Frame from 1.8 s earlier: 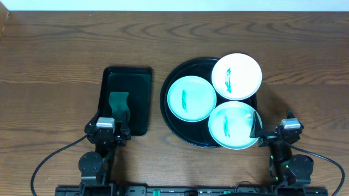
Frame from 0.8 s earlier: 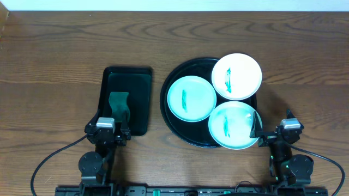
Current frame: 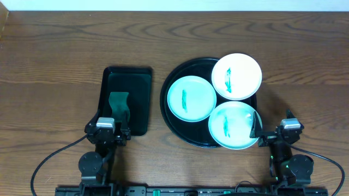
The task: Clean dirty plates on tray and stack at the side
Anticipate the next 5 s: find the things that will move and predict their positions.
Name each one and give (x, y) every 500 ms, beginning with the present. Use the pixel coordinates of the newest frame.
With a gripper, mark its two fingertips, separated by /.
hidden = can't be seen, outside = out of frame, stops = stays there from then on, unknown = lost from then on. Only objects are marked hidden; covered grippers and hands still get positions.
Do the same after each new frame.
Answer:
robot's left gripper: (101, 109)/(125, 112) (101, 109)/(125, 112) (101, 110)/(125, 112) (93, 93)/(118, 94) (114, 88)/(135, 89) (112, 89)/(133, 87) (105, 93)/(126, 88) (102, 95)/(123, 90) (105, 96)/(123, 92) (113, 101)/(126, 100) (118, 105)/(124, 105)
robot's right gripper: (255, 112)/(285, 109) (258, 110)/(289, 109) (255, 110)/(286, 108) (253, 91)/(284, 83) (242, 75)/(268, 71) (218, 85)/(235, 86) (210, 97)/(217, 98) (211, 96)/(211, 96) stops

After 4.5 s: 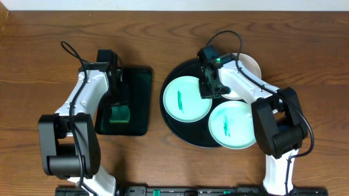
green sponge: (119, 107) (121, 109) (121, 105) (121, 97) (139, 96) (161, 99) (173, 97) (182, 96) (186, 104) (187, 105) (180, 100)
robot's left gripper: (113, 101)/(126, 100) (118, 105)/(124, 105) (120, 101)/(122, 101) (118, 89)/(120, 89) (137, 85)/(138, 85) (165, 94)/(166, 94) (174, 88)/(175, 88) (181, 93)/(183, 93) (195, 99)/(196, 99) (181, 96)/(182, 96) (184, 97)/(185, 97)

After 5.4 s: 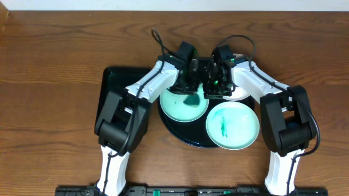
green sponge: (192, 96) (180, 99) (186, 104) (184, 101) (188, 101) (179, 102) (183, 102) (179, 103) (177, 106) (189, 99) (172, 106)
white plate: (235, 77) (233, 76) (232, 75) (233, 76) (231, 74) (229, 73) stops
robot's left gripper: (193, 88)/(194, 88) (170, 100)/(172, 100) (187, 96)/(188, 96) (174, 100)/(175, 100) (187, 89)/(188, 89) (181, 98)/(183, 98) (173, 92)/(175, 92) (192, 94)/(194, 94) (174, 102)/(176, 102) (187, 92)/(188, 92) (171, 101)/(173, 101)

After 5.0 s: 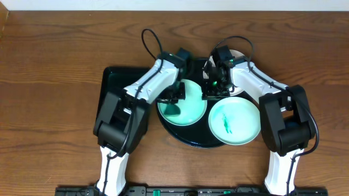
green sponge: (172, 106) (128, 62) (127, 67) (127, 67) (127, 67) (128, 67) (130, 68) stops
mint green plate: (182, 102) (182, 102) (191, 95) (194, 87) (193, 88) (220, 85) (288, 76) (282, 94) (278, 94) stops
mint green plate: (235, 121) (235, 121) (235, 121) (235, 121) (235, 121) (235, 121) (235, 121) (235, 121) (235, 121) (235, 122) (227, 119)
robot's left gripper: (171, 101)/(173, 101) (125, 49)/(126, 49) (122, 57)/(124, 56) (122, 56)/(124, 56) (122, 56)/(124, 56) (122, 57)/(124, 57) (126, 58)/(127, 57) stops
robot's right gripper: (203, 98)/(203, 98) (204, 99)/(204, 99) (211, 86)/(211, 86) (209, 81)/(209, 81) (207, 80)/(207, 80) (219, 88)/(219, 88) (308, 87)/(308, 87) (303, 107)/(303, 107) (297, 97)/(304, 103) (257, 125)/(264, 128) (255, 126)/(255, 126)

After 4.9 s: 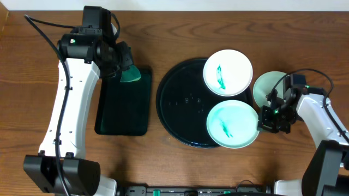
green sponge: (129, 70) (129, 71) (131, 73) (136, 77) (149, 82) (163, 93) (177, 103) (184, 108) (176, 107) (186, 106) (188, 107)
mint green plate: (233, 124) (205, 105) (185, 106) (185, 105) stops
white plate: (228, 73) (228, 73) (228, 73) (229, 74) (232, 77) stops
robot's left gripper: (126, 60)/(127, 59) (126, 60)/(127, 59) (126, 64)/(128, 63) (133, 66)/(134, 65) (144, 71)/(145, 71) (163, 87)/(164, 86) (171, 100)/(173, 100) (190, 102)/(192, 102) (170, 101)/(171, 100) (190, 94)/(191, 94) (170, 102)/(172, 102)
robot's right gripper: (258, 128)/(258, 128) (225, 103)/(225, 103) (208, 111)/(211, 112) (201, 101)/(207, 100) (204, 100)/(204, 100) (206, 104)/(206, 104) stops

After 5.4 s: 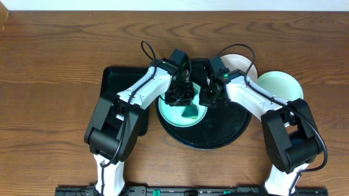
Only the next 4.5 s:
green sponge: (190, 108) (189, 107) (189, 106) (183, 111) (181, 105) (186, 107) (170, 89) (142, 79) (136, 77) (136, 77)
mint green plate: (183, 104) (183, 104) (183, 104) (183, 104) (182, 103) (182, 103) (182, 103) (189, 101) (202, 86) (204, 82)
robot's left gripper: (190, 101)/(192, 100) (171, 106)/(173, 105) (188, 99)/(190, 99) (183, 106)/(184, 105) (175, 99)/(176, 99) (184, 101)/(186, 100) (167, 81)/(168, 80) (131, 66)/(132, 65) stops
robot's right gripper: (206, 104)/(206, 104) (206, 103)/(206, 103) (206, 103)/(206, 103) (206, 103)/(206, 103) (206, 104)/(206, 104) (205, 104)/(205, 104) (205, 104)/(205, 104) (209, 101)/(209, 101) (220, 81)/(220, 81) (218, 81)/(218, 81)

